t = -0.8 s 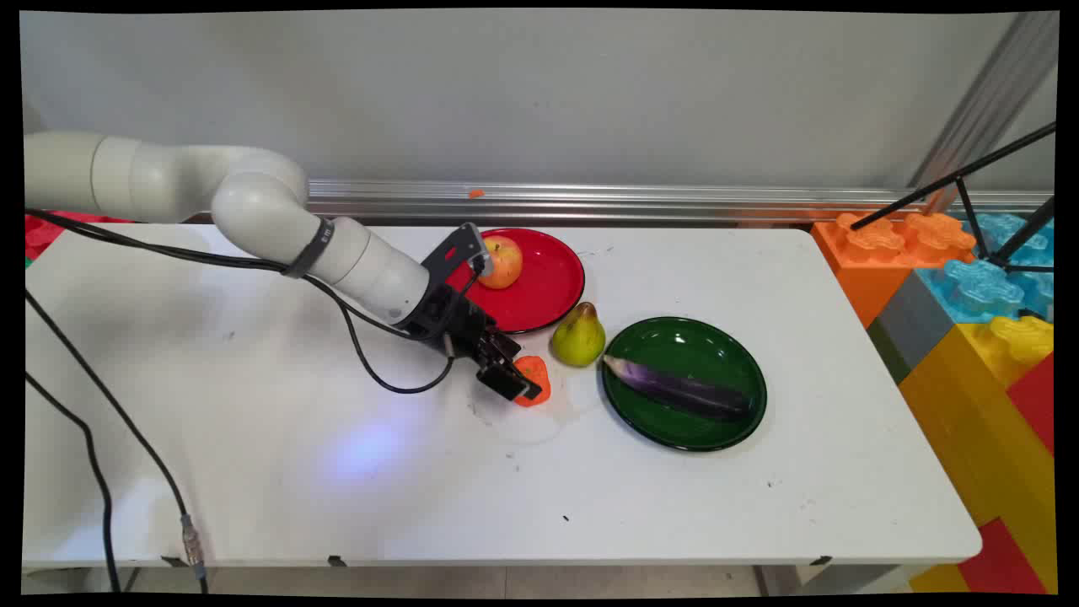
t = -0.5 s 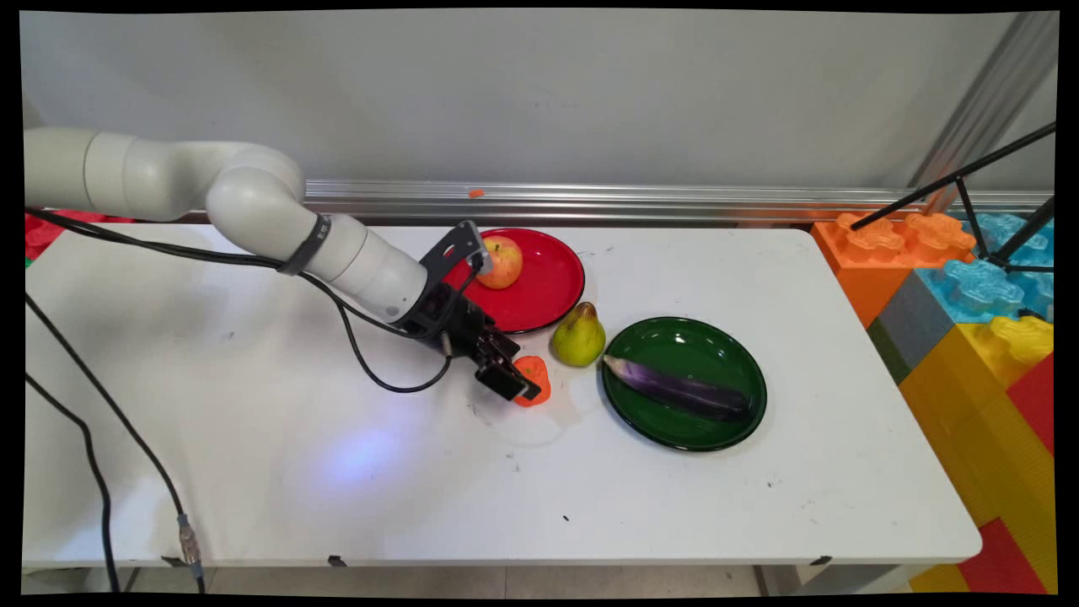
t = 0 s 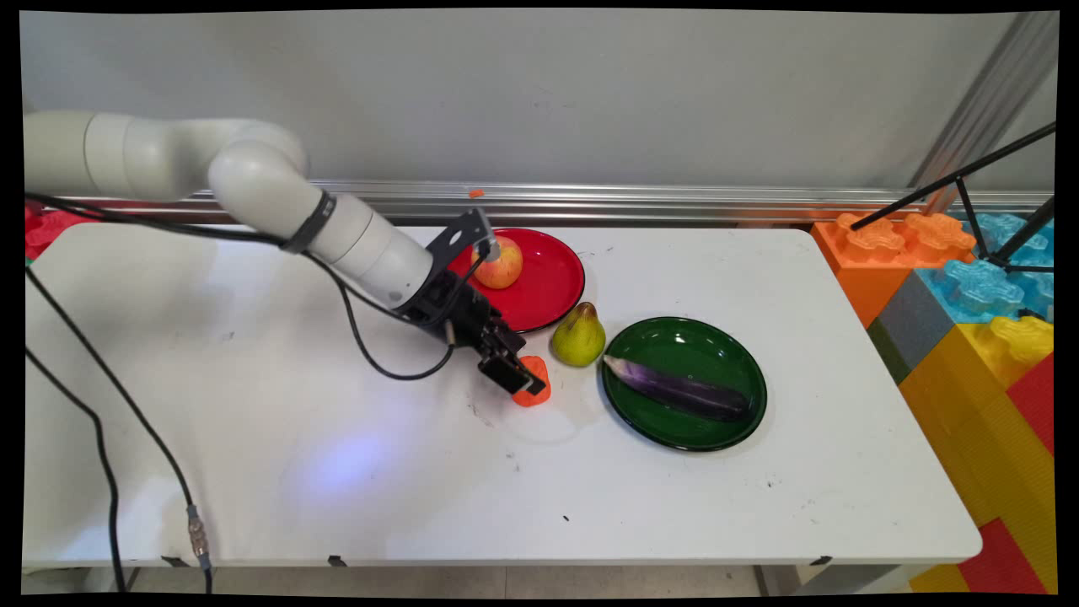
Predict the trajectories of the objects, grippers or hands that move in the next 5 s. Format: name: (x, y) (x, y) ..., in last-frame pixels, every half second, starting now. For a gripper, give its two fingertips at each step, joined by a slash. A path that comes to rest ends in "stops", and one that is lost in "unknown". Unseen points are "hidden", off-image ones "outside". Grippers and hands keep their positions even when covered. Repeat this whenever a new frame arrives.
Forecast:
purple eggplant: (679, 390) (679, 390) (679, 390) (679, 390) (679, 390) (679, 390) (679, 390) (682, 384) (685, 376) (686, 362) (666, 367)
black robot gripper: (539, 390)/(523, 346) (566, 359)/(554, 314) (598, 363)/(598, 312) (621, 373)/(629, 321) (641, 386)/(654, 333) (660, 399)/(678, 345) (664, 406)/(681, 352) (669, 397)/(680, 362) (674, 388)/(681, 362) (677, 374)/(683, 349) (658, 379)/(662, 352)

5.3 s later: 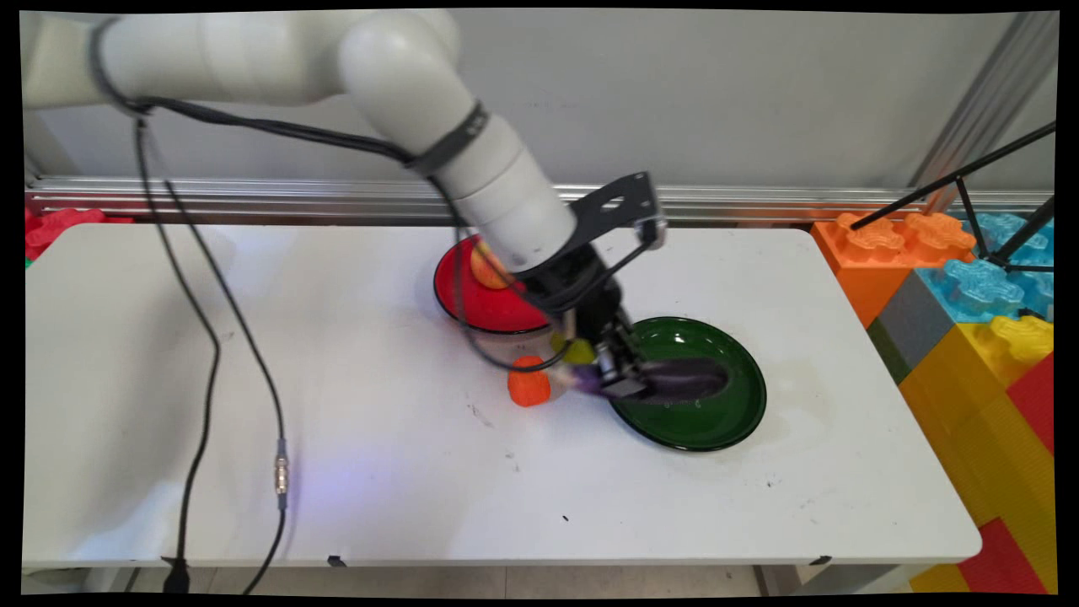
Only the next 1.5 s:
purple eggplant: (646, 379) (567, 435) (532, 444) (502, 450)
black robot gripper: (639, 393)/(641, 364) (558, 448)/(565, 418) (526, 459)/(533, 429) (499, 465)/(506, 437)

